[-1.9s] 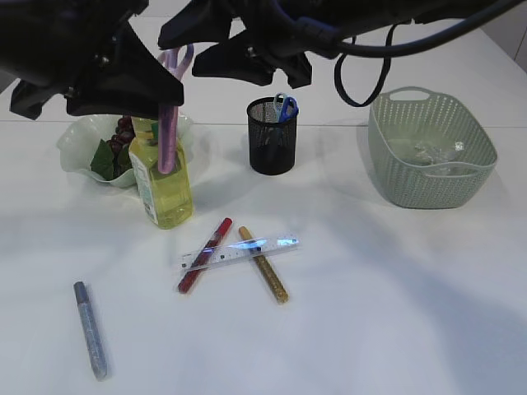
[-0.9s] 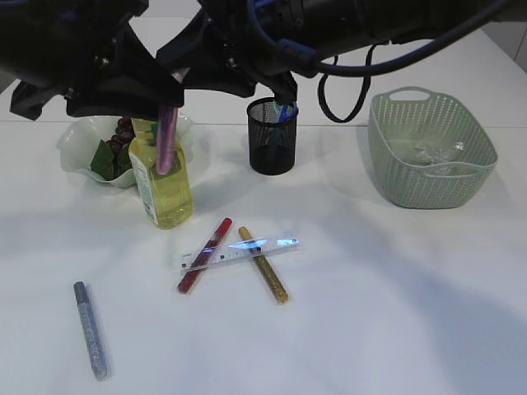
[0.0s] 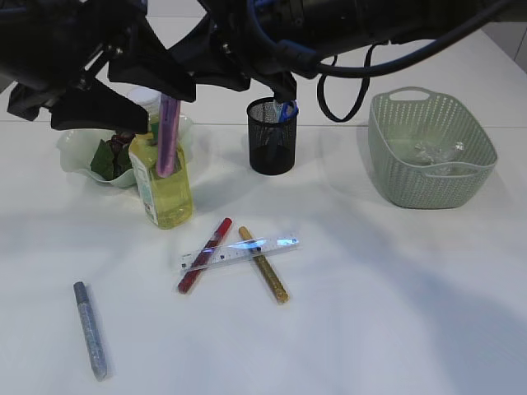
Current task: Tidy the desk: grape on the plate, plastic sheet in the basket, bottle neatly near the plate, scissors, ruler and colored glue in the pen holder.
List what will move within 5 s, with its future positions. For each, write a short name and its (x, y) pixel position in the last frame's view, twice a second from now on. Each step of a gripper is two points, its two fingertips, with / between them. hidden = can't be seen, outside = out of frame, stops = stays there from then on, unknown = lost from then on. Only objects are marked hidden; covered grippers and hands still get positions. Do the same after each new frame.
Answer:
pink scissors: (171, 110) (216, 107) (263, 75) (276, 66) (266, 71) (270, 120) (275, 135) stops
robot's left gripper: (156, 120)/(196, 90) (83, 121)/(124, 101) (1, 162)/(43, 159) outside/(17, 259) outside/(20, 263) outside/(20, 262) outside/(22, 263) outside/(23, 264) outside/(25, 258) outside/(28, 246) outside/(29, 244)
robot's right gripper: (160, 66)/(165, 70) (208, 63)/(213, 67) (284, 31)/(287, 34) (264, 28)/(267, 28) (256, 34)/(259, 34) (256, 51)/(265, 50) (251, 53)/(270, 52) (273, 49)/(296, 44) (264, 138)/(287, 128) (232, 225)/(243, 203) (232, 255)/(235, 224)

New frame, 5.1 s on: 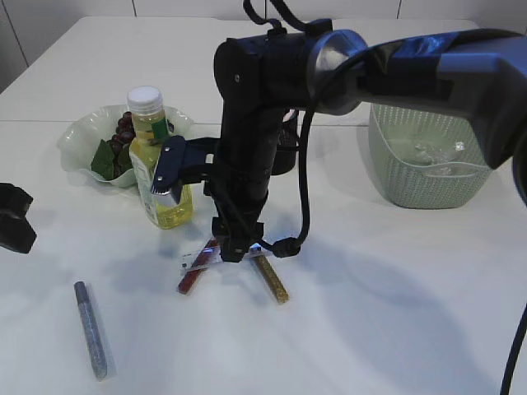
clear plastic ruler: (240, 253) (240, 253) (240, 253) (239, 253) (238, 253) (236, 251) (235, 221) (253, 131) (264, 73) (265, 53) (260, 67)
robot's right gripper: (230, 258)/(230, 226) (230, 268)/(225, 237) (231, 273)/(226, 242) (230, 273)/(225, 242) (231, 270)/(227, 249) (231, 269)/(228, 250) (225, 241)/(226, 224) (238, 134)/(243, 122) (251, 33)/(263, 27) (250, 44)/(262, 39) (246, 62)/(257, 57)

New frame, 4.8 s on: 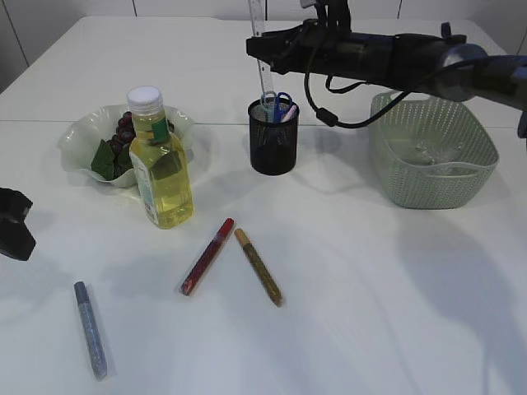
clear plastic ruler: (263, 58) (258, 77) (273, 116) (275, 122) (275, 122) hidden hidden hidden hidden hidden hidden
robot's left gripper: outside/(28, 250) outside/(31, 250) outside/(30, 250) outside/(29, 252) outside/(25, 261) outside/(24, 261) outside/(24, 261) outside/(26, 256) outside/(22, 256) stops
robot's right gripper: (248, 46)/(260, 40) (244, 66)/(256, 61) (243, 64)/(257, 59) (270, 20)/(290, 16) (288, 60)/(312, 58) (259, 172)/(284, 162) (256, 236)/(281, 229) (243, 243)/(267, 236) (241, 262)/(264, 254) stops

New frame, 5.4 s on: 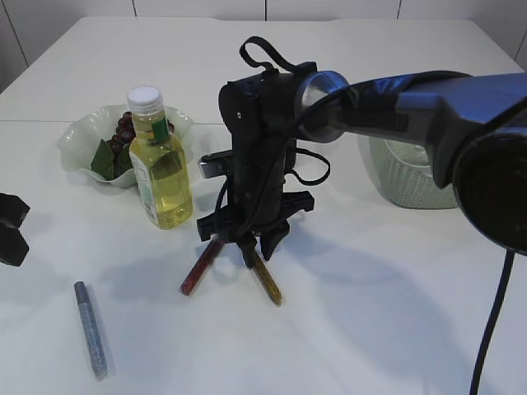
gold glitter glue pen: (259, 267) (258, 267) (256, 266) (252, 263) (252, 239) (264, 153) (276, 66) (273, 45) (268, 59) (263, 130) (263, 130)
robot's left gripper: outside/(21, 256) outside/(21, 255) outside/(22, 255) outside/(22, 255) outside/(22, 255) outside/(21, 256) outside/(11, 277) outside/(19, 279) outside/(22, 278) stops
robot's right gripper: (247, 262)/(263, 257) (246, 262)/(262, 257) (245, 257)/(254, 254) (245, 255)/(252, 253) (239, 244)/(246, 241) (273, 151)/(279, 152) (271, 56)/(275, 59) (272, 26)/(276, 26) (264, 50)/(268, 49) (253, 66)/(265, 62) (283, 82)/(298, 80)

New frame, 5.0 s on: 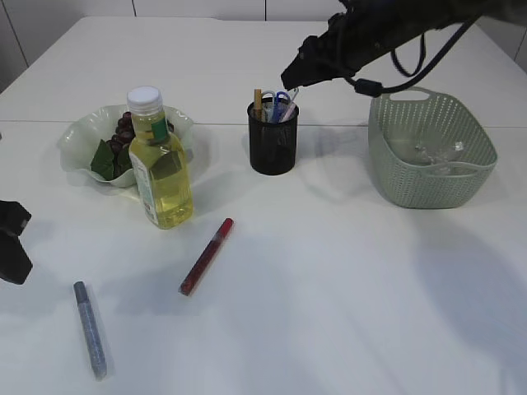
red glitter glue pen: (207, 257) (207, 257) (207, 257) (207, 257) (207, 257) (207, 257) (207, 257) (215, 258) (219, 257) (220, 227) (238, 163)
robot's left gripper: outside/(24, 274) outside/(26, 272) (1, 264)/(30, 263) (5, 257)/(33, 256) (6, 255)/(34, 253) stops
robot's right gripper: (283, 82)/(298, 80) (277, 70)/(301, 71) (202, 137)/(236, 137) (195, 177)/(224, 186) (202, 211)/(227, 222) (203, 230)/(227, 241) (206, 241)/(229, 251) (211, 248)/(234, 258) (220, 255)/(226, 256) (215, 220)/(222, 221) (230, 149)/(237, 150)

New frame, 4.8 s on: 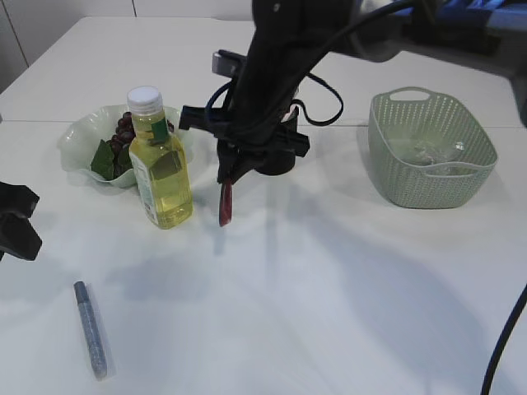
red glitter glue pen: (226, 184) (254, 131) (255, 81) (256, 52) (257, 76) (261, 98) (267, 119) (271, 135) stops
robot's left gripper: (7, 252)/(36, 250) (5, 256)/(34, 254) (5, 268)/(34, 266) (8, 268)/(37, 265) (9, 268)/(37, 265) (9, 268)/(37, 265) (9, 268)/(38, 265) (13, 273)/(42, 268) (51, 257)/(83, 246) (30, 308)/(73, 288) (28, 356)/(76, 331)
robot's right gripper: (222, 179)/(228, 181) (244, 123)/(249, 125) (250, 46)/(254, 48) (253, 47)/(257, 46) (249, 65)/(254, 63) (242, 66)/(259, 62) (308, 3)/(329, 4) (366, 32)/(390, 33) (405, 172)/(431, 168) (417, 201)/(443, 197) (412, 195)/(439, 191)

